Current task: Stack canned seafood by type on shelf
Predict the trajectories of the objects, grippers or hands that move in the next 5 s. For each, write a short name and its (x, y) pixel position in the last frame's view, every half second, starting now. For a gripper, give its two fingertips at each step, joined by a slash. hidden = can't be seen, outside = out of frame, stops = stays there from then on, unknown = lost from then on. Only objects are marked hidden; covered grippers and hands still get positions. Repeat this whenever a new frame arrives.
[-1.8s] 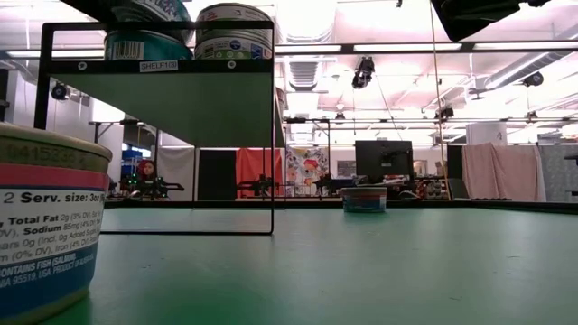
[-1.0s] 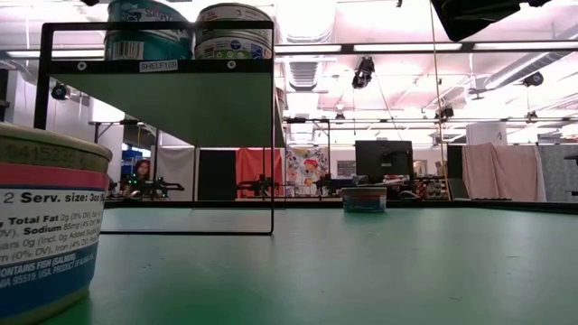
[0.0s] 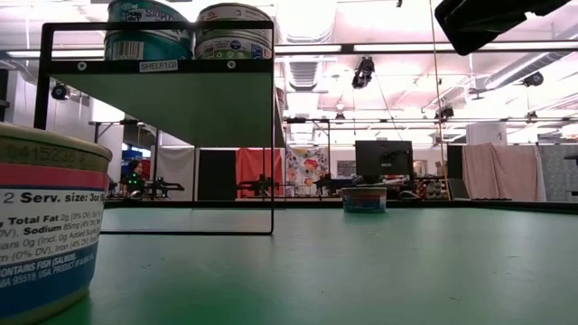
robot's right gripper: (451, 17)/(450, 18) (453, 23)/(452, 24) (455, 30)/(454, 30) (456, 34)/(455, 34) (456, 34)/(456, 35) (459, 43)/(458, 43) (459, 42)/(458, 43) (467, 40)/(466, 41) outside outside outside

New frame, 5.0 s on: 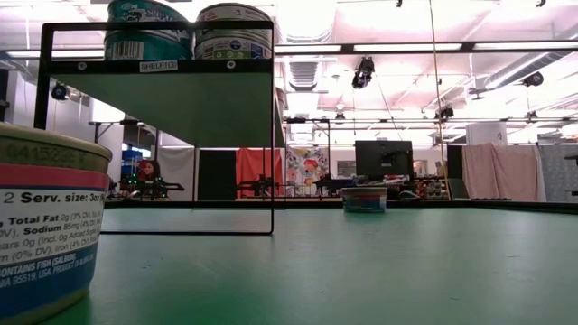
robot's right gripper: outside outside outside outside outside outside (288, 34)/(288, 35) (364, 0)/(364, 1) outside (463, 17)/(462, 18) (453, 9)/(452, 10)

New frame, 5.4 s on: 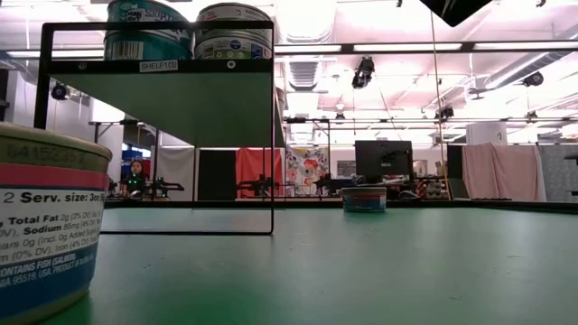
robot's right gripper: (453, 12)/(452, 13) (454, 18)/(453, 19) (453, 22)/(452, 23) (458, 34)/(457, 35) (459, 38)/(458, 39) (464, 48)/(462, 48) (466, 54)/(465, 54) (466, 54)/(465, 55) (467, 58)/(466, 58) stops

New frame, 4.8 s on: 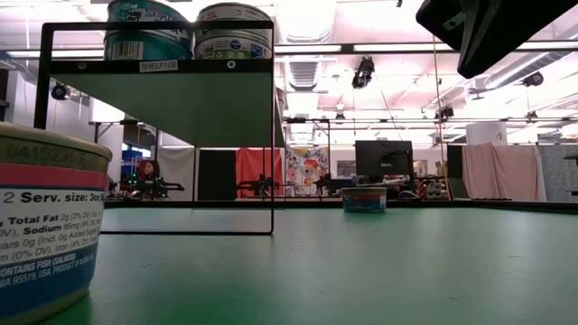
robot's right gripper: (469, 66)/(468, 66) (445, 20)/(444, 21) outside (392, 1)/(391, 3) stops

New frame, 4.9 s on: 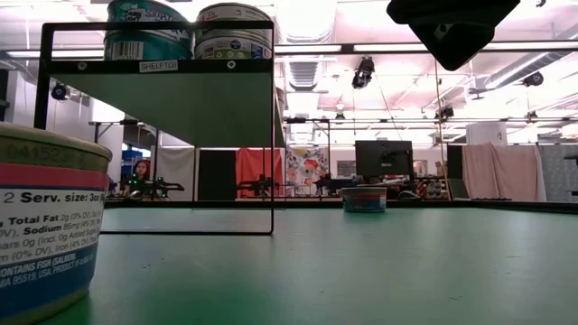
robot's right gripper: (391, 0)/(390, 2) (391, 0)/(390, 2) (391, 1)/(390, 2) (391, 0)/(391, 2) (391, 0)/(391, 2) (394, 1)/(393, 2) (395, 2)/(394, 3) (393, 2)/(392, 4) (377, 11)/(377, 13) (353, 35)/(353, 36) (355, 37)/(355, 38)

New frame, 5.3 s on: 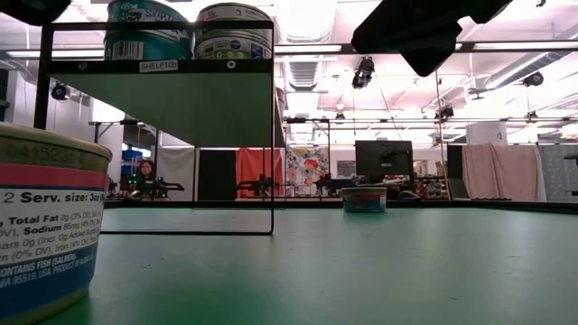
robot's right gripper: (355, 37)/(354, 38) (354, 39)/(353, 40) (354, 39)/(354, 40) (353, 40)/(353, 41) (353, 40)/(353, 41) (353, 40)/(353, 41) (353, 40)/(353, 41) (353, 40)/(353, 41) (353, 41)/(353, 41) (352, 14)/(352, 15) outside

